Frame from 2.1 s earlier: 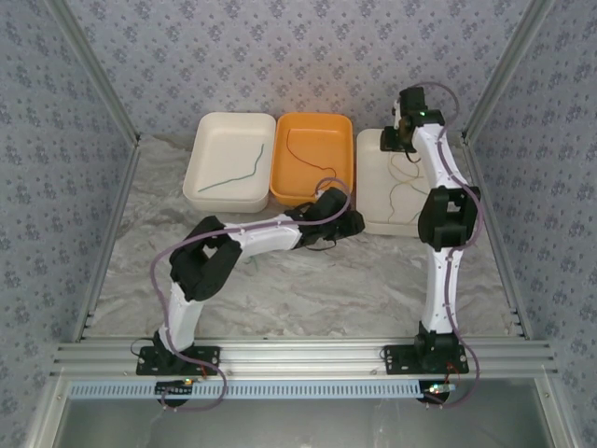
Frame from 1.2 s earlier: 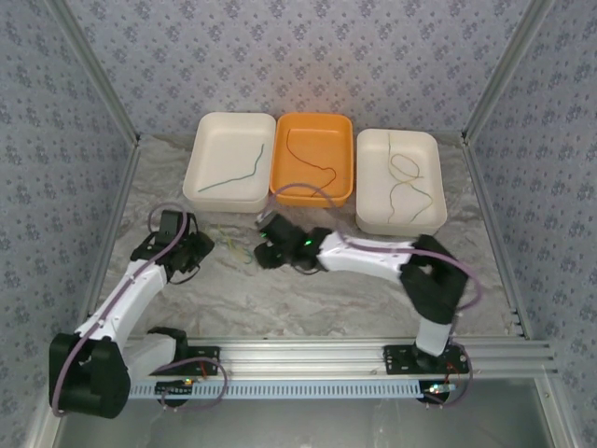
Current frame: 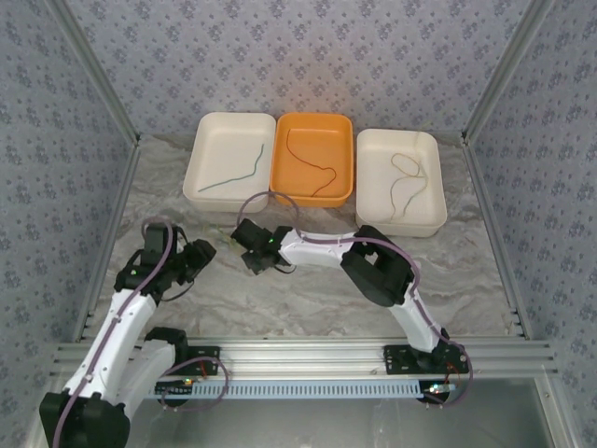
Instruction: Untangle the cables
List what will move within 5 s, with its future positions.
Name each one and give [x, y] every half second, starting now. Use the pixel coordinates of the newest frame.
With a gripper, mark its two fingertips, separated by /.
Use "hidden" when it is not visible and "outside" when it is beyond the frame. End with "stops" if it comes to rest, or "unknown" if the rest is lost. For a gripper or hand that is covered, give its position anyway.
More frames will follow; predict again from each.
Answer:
yellow-green cable: [236, 244] [234, 240] [249, 227] [248, 216] [247, 206] [246, 195] [212, 186] [196, 176] [208, 154] [233, 147] [268, 155]
robot's left gripper: [201, 263]/[211, 251] [202, 263]/[213, 250] [232, 248]/[241, 238] [247, 241]/[254, 233] [250, 234]/[251, 234] [220, 201]/[220, 201] [172, 159]/[172, 158] [147, 135]/[147, 134] [163, 107]/[163, 107] [194, 104]/[195, 104] [241, 128]/[241, 128]
robot's right gripper: [256, 259]/[261, 257] [270, 256]/[270, 256] [273, 240]/[273, 240] [270, 243]/[270, 243] [278, 238]/[279, 238] [317, 225]/[318, 225] [316, 245]/[316, 245] [301, 263]/[301, 262] [293, 262]/[299, 252] [285, 215]/[301, 199] [253, 172]/[269, 154]

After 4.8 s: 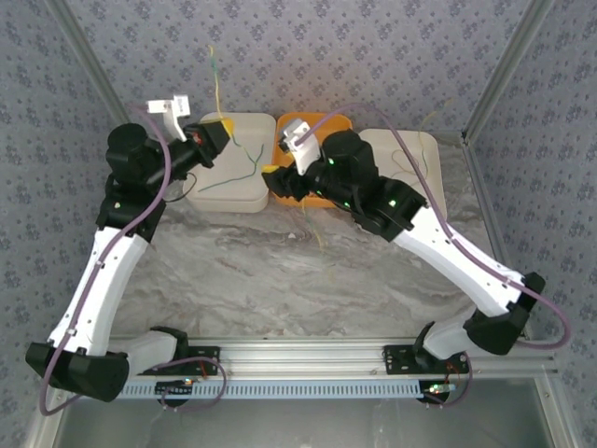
yellow-green cable: [252, 161] [292, 147] [333, 133] [366, 130] [416, 137] [449, 144] [453, 127] [431, 165] [418, 186] [413, 185] [408, 185]
robot's left gripper: [229, 121]/[230, 121] [254, 134]/[255, 134] [231, 136]/[253, 136] [315, 235]/[339, 242] [309, 231]/[340, 240] [322, 236]/[348, 243] [333, 236]/[353, 239] [354, 219]/[375, 219] stops
robot's right gripper: [265, 168]/[283, 151] [257, 167]/[266, 157] [303, 128]/[304, 128] [369, 101]/[369, 101] [420, 100]/[420, 100] [454, 99]/[454, 99] [465, 77]/[465, 77] [424, 115]/[424, 115] [405, 159]/[406, 159] [386, 169]/[387, 169] [373, 180]/[374, 180]

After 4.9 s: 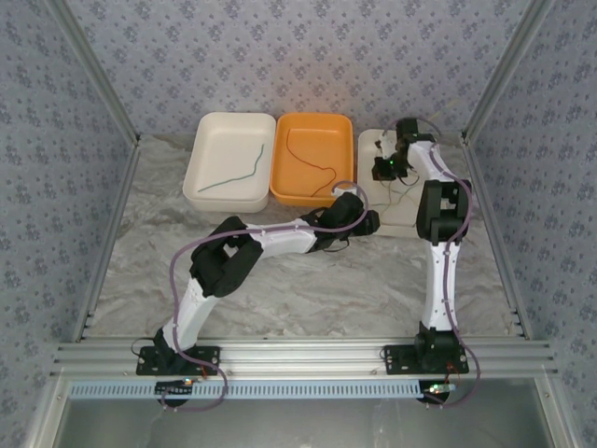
yellow-green cable: [409, 185] [408, 184] [406, 183] [406, 181] [404, 181] [403, 182] [403, 181] [402, 179] [402, 171] stops
looped yellow-green cable: [409, 169] [409, 169] [409, 169] [407, 170] [407, 170] [407, 170] [406, 169] [406, 167] [406, 160] stops
white plastic tray: [403, 183] [403, 183] [403, 183] [402, 184] [401, 185] [401, 185] [400, 183] [398, 181] [398, 173] [396, 169] [396, 168]
robot's left gripper: [357, 222]/[375, 220] [357, 222]/[375, 220] [357, 222]/[375, 220] [352, 223]/[373, 220] [337, 214]/[360, 209] [281, 197]/[308, 187] [165, 211]/[196, 192] [151, 233]/[183, 222] [148, 225]/[179, 214] [155, 227]/[187, 218] [160, 217]/[191, 210]
robot's right gripper: [374, 178]/[375, 178] [372, 179]/[374, 179] [370, 179]/[371, 179] [370, 177]/[379, 178] [389, 147]/[402, 148] [420, 156]/[447, 164] [443, 200]/[477, 219] [407, 229]/[440, 236] [409, 220]/[440, 225] [402, 217]/[434, 220] [394, 216]/[426, 216]

